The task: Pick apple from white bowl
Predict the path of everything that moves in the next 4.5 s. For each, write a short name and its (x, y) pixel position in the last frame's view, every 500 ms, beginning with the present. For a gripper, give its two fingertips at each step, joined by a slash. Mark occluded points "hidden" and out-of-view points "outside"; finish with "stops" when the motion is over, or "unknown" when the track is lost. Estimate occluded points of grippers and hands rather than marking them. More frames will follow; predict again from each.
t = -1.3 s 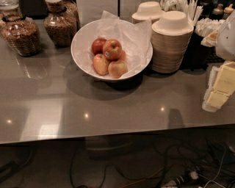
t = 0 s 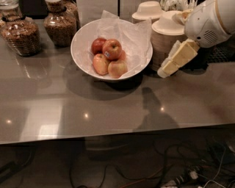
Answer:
robot gripper: (161, 74)/(174, 18) (141, 57)/(155, 6) (125, 48)/(137, 0) (119, 51)/(131, 4) (115, 57)/(127, 12) (112, 63)/(124, 23) (110, 65)/(123, 31) (109, 64)/(121, 35) (108, 62)/(119, 37) (107, 59)/(118, 38)

